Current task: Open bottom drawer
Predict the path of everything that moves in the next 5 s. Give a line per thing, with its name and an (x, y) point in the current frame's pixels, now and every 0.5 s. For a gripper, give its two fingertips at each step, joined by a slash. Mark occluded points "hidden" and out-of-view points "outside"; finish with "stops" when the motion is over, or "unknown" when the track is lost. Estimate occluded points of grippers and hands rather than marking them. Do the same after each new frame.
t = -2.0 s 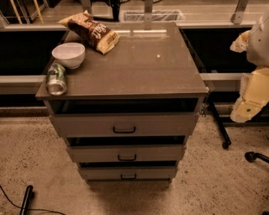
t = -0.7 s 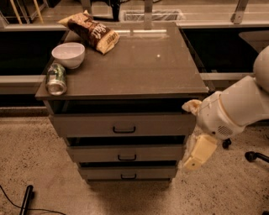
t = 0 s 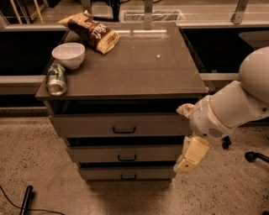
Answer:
white gripper with yellow fingers: (178, 110)/(177, 170) (163, 136)/(163, 192) (161, 138)/(160, 191) (161, 139)/(162, 190) (167, 145)/(170, 194) (171, 145)/(174, 191) (171, 143)/(174, 189) (174, 157)/(173, 198) (175, 169)/(172, 207) (173, 168)/(170, 206) (168, 165)/(164, 199)

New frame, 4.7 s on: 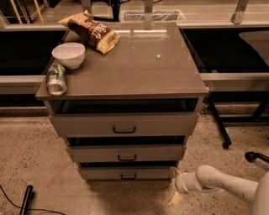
grey drawer with black handle: (128, 171) (128, 171) (128, 171) (128, 172) (128, 172) (128, 172) (128, 172) (128, 175) (128, 178) (128, 181) (128, 182)
white gripper with yellow fingers: (171, 168)/(169, 205) (167, 163)/(161, 197) (163, 162)/(157, 190) (160, 162)/(155, 187) (157, 165)/(153, 186) (161, 164)/(154, 192) (157, 165)/(154, 191) (156, 169)/(154, 188) (155, 176)/(155, 190) (155, 178)/(155, 196) (154, 170)/(157, 202)

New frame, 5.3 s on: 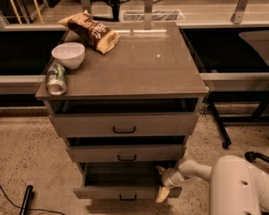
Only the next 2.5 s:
grey drawer with black handle: (128, 182) (128, 182) (128, 184) (127, 188) (127, 191) (127, 191)
white gripper with yellow fingers: (156, 167)/(157, 202) (153, 178)/(154, 208) (151, 189)/(153, 209) (150, 197)/(152, 210) (150, 204)/(152, 213) (147, 192)/(155, 213)

